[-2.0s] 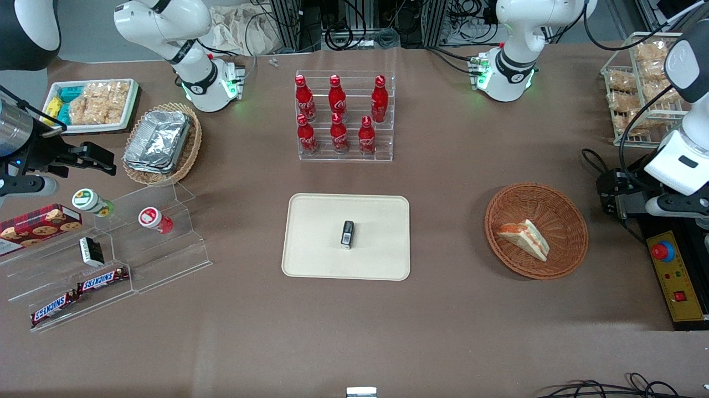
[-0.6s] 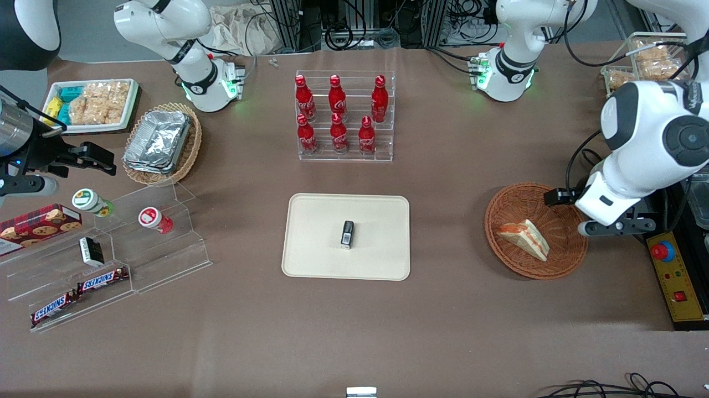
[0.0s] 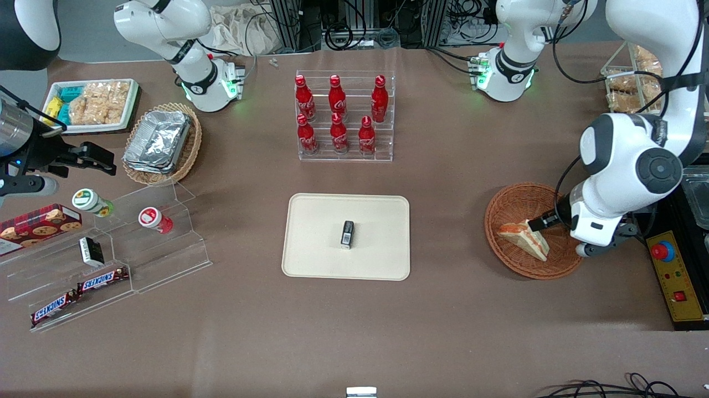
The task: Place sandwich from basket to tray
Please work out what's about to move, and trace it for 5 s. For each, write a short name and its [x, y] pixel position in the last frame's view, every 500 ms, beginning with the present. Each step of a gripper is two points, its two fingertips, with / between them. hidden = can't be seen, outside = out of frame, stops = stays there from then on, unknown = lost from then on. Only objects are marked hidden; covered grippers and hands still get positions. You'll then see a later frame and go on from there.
triangular sandwich: [525, 238] [525, 238] [525, 238] [525, 238] [525, 238] [525, 238] [525, 238] [525, 238] [524, 233] [523, 226] [548, 212]
gripper: [534, 231]/[563, 216] [529, 233]/[552, 214] [528, 238]/[548, 217] [531, 241]/[549, 219] [530, 242]/[546, 219] [527, 246]/[542, 222] [532, 253]/[545, 227] [529, 251]/[543, 226] [524, 248]/[537, 225] [525, 235]/[530, 227] [554, 216]/[558, 211]

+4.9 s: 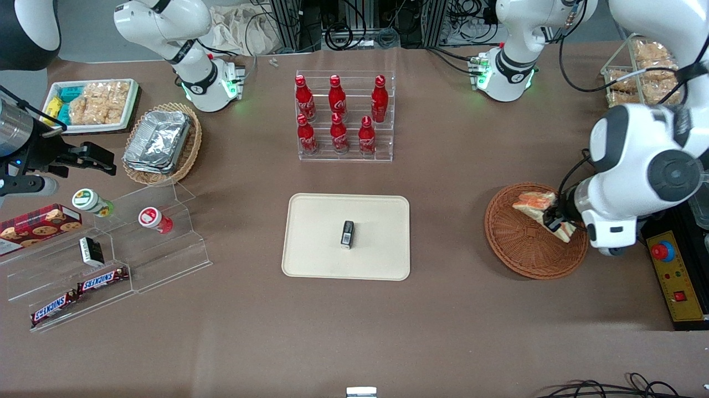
triangular sandwich: [545, 213] [561, 202] [503, 196] hidden hidden hidden hidden hidden [392, 235] stops
gripper: [549, 218]/[553, 213] [562, 204]/[568, 201] [500, 191]/[507, 189] [432, 198]/[439, 198] [400, 225]/[405, 225] [390, 231]/[395, 232] [382, 231]/[402, 233] [398, 221]/[431, 223] [474, 203]/[514, 207] [555, 187]/[600, 189] [580, 181]/[626, 181]

